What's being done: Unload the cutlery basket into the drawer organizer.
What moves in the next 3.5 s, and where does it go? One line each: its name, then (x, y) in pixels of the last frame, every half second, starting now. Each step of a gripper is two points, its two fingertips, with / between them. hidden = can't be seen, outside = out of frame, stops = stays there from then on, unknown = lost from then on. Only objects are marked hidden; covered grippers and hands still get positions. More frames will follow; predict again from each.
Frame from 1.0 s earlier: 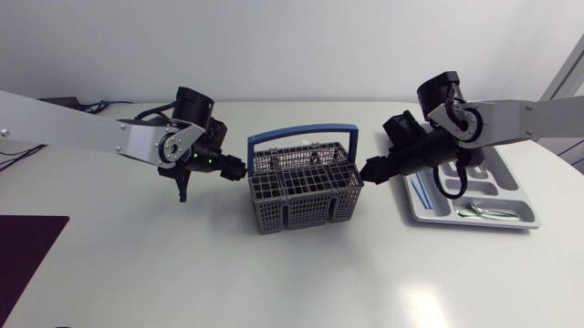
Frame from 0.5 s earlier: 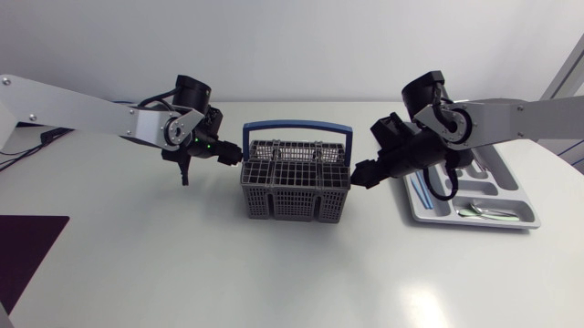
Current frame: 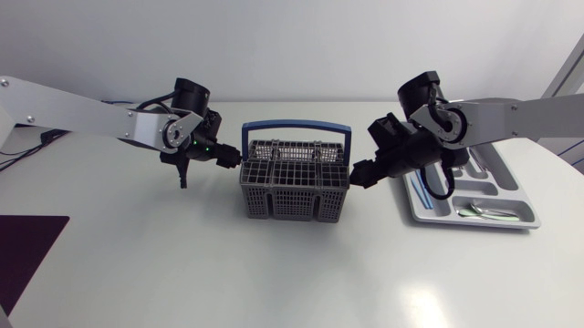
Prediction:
robot's left gripper: (205, 154)/(235, 164) (205, 156)/(235, 168) (167, 143)/(203, 154) (132, 135)/(174, 147) (96, 140)/(146, 154) (71, 149)/(126, 163) (62, 170)/(118, 182) (73, 197)/(125, 202)
robot's right gripper: (347, 183)/(364, 177) (352, 181)/(370, 174) (379, 169)/(412, 156) (414, 157)/(454, 138) (436, 159)/(482, 140) (461, 166)/(518, 149) (471, 178)/(532, 166) (463, 197)/(518, 193)

